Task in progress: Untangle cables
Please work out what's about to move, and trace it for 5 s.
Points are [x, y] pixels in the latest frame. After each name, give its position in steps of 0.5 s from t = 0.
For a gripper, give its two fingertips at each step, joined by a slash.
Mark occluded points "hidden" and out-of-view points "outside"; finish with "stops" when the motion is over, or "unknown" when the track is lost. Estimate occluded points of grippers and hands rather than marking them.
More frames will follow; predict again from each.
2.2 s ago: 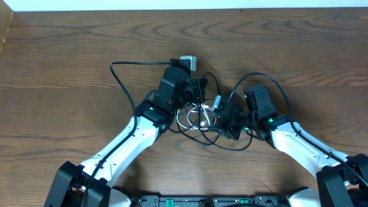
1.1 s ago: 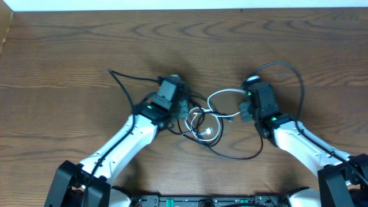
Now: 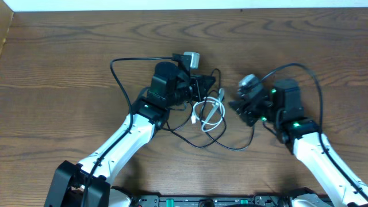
white cable: [210, 112] [210, 112] [209, 112] [214, 112] [214, 116] [249, 122] [293, 129] [321, 115] [335, 95] [350, 112] [351, 107]
long black cable: [195, 105] [196, 106] [197, 107] [201, 106] [197, 111] [184, 109] [169, 104] [173, 103] [194, 106] [200, 109] [205, 112]
short black cable: [210, 128] [210, 129] [210, 129] [211, 129] [211, 133] [207, 129] [203, 123] [202, 119] [207, 118] stops
robot's left gripper: [214, 78]/[215, 78] [218, 79]/[219, 79] [216, 81]/[217, 81] [222, 78]/[223, 78] [217, 87]/[218, 87] [191, 101]/[192, 101] [142, 99]/[143, 99] [133, 93]/[134, 93] [156, 95]/[157, 95] [163, 98]/[164, 98] [169, 100]/[170, 100]
robot's right gripper: [229, 103]/[237, 96] [210, 117]/[220, 107] [218, 103]/[227, 107] [216, 98]/[218, 101] [227, 108]/[227, 108] [281, 105]/[281, 105] [362, 126]/[362, 126] outside outside outside outside

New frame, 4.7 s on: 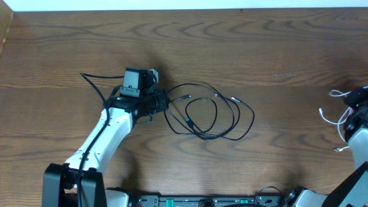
white cable: [347, 116] [353, 102] [350, 99] stops
long black cable: [205, 112] [206, 113] [206, 113] [208, 102] [210, 91] [253, 82] [324, 75] [328, 78] [333, 95] stops
short black cable: [208, 117] [208, 117] [208, 117] [208, 117] [208, 117] [209, 117] [210, 116] [210, 116] [210, 116] [210, 116] [233, 108]
robot's left gripper: [168, 100]/[169, 99] [169, 100]/[170, 100] [169, 100]/[170, 100] [178, 89]/[178, 89] [179, 78]/[180, 78] [167, 84]/[175, 84] [166, 87]/[174, 87] [166, 87]/[174, 87] [166, 87]/[174, 87] [163, 100]/[170, 99] [155, 107]/[163, 105]
robot's right gripper: outside outside [318, 59]/[341, 69] [233, 93]/[252, 83] [221, 84]/[221, 84] [324, 17]/[324, 17] outside outside [275, 65]/[297, 65] [234, 101]/[250, 90] [243, 98]/[243, 98]

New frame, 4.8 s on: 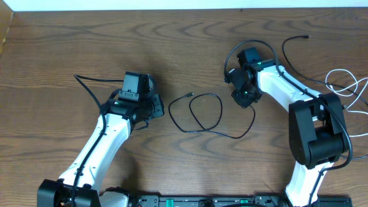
short black cable: [210, 116] [279, 94] [320, 84] [325, 85] stops
robot's left gripper: [156, 107]/[163, 105] [155, 107]/[163, 105] [155, 107]/[163, 105] [149, 108]/[168, 104] [138, 85]/[160, 81] [119, 126]/[143, 120] [117, 128]/[145, 123] [113, 121]/[142, 117] stops
robot's right gripper: [240, 102]/[244, 99] [284, 79]/[284, 79] outside [349, 44]/outside [273, 45]/[300, 44] [264, 84]/[291, 87] [265, 97]/[293, 100] [271, 118]/[302, 120] [271, 121]/[301, 123] [271, 116]/[303, 116] [269, 110]/[302, 107]

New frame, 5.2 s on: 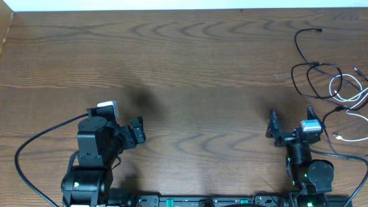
robot's left gripper: [113, 121]/[142, 117] [113, 121]/[142, 117] [113, 121]/[142, 117] [113, 121]/[142, 117] [113, 121]/[142, 118] [115, 114]/[143, 114] [115, 111]/[145, 116] [118, 113]/[148, 120] stops
robot's right gripper: [272, 109]/[306, 106] [268, 117]/[301, 113] stops

